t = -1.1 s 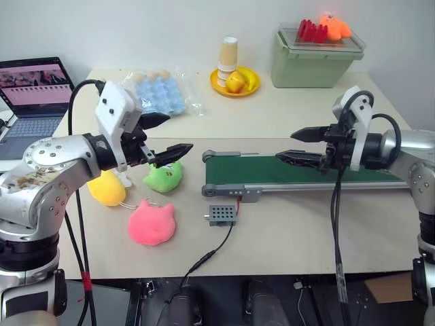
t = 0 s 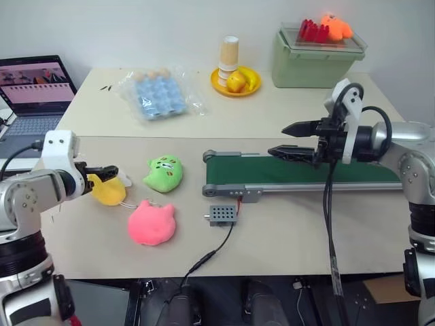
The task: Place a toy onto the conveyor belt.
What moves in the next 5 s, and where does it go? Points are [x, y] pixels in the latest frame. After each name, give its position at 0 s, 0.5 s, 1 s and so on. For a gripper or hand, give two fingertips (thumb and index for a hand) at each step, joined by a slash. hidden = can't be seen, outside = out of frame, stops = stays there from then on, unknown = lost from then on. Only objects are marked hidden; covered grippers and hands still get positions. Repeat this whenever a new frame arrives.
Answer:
yellow plush toy: [109, 185] [100, 179] [85, 161] [134, 95] [191, 81] [213, 105] [218, 102] [222, 96] [225, 96] [243, 104] [243, 133]
left gripper: [113, 177]/[118, 170] [108, 176]/[114, 170] [92, 163]/[97, 159] [137, 91]/[141, 85] [189, 73]/[194, 66] [212, 98]/[216, 92] [216, 94]/[220, 87] [219, 86]/[223, 79] [213, 76]/[218, 68] [197, 69]/[203, 63] [205, 108]/[214, 112]
right gripper: [281, 131]/[268, 151] [285, 128]/[270, 149] [290, 126]/[274, 146] [267, 121]/[253, 131] [242, 115]/[229, 115] [228, 109]/[213, 106] [225, 110]/[211, 108] [226, 108]/[214, 106] [231, 107]/[225, 105] [252, 114]/[247, 116] [257, 133]/[255, 144]

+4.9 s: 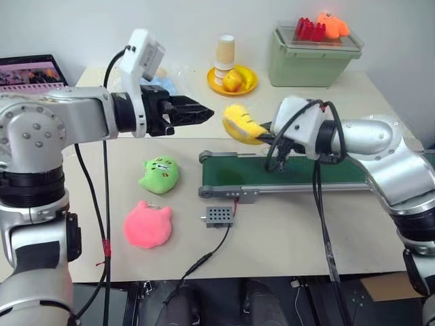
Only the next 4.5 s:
yellow plush toy: [244, 126] [237, 162] [235, 163] [262, 161] [302, 158] [344, 158] [380, 160] [406, 162] [424, 168] hidden
green plush toy: [164, 173] [164, 173] [164, 173] [164, 173] [164, 173] [167, 172] [177, 144] stops
pink plush toy: [151, 223] [151, 223] [151, 223] [151, 223] [151, 223] [151, 223] [153, 219] [161, 198] [170, 179] [175, 173]
left gripper: [206, 110]/[214, 113] [200, 101]/[213, 111] [201, 103]/[215, 115] [208, 103]/[222, 115] [208, 102]/[222, 115] [201, 100]/[214, 113] [192, 106]/[205, 120] [183, 107]/[196, 121] [184, 105]/[197, 120] [186, 105]/[199, 121]
right gripper: [259, 126]/[256, 137] [250, 160]/[253, 170] [245, 160]/[246, 177] [262, 147]/[262, 181] [286, 133]/[280, 171] [299, 130]/[292, 167] [303, 134]/[291, 165] [304, 134]/[291, 163] [314, 134]/[299, 161] [318, 135]/[302, 162]
human hand: outside outside outside outside [97, 144]/[116, 138] [150, 162]/[160, 149] [162, 149]/[175, 145] [166, 187]/[179, 179] [153, 182]/[164, 170] [143, 171]/[159, 164]

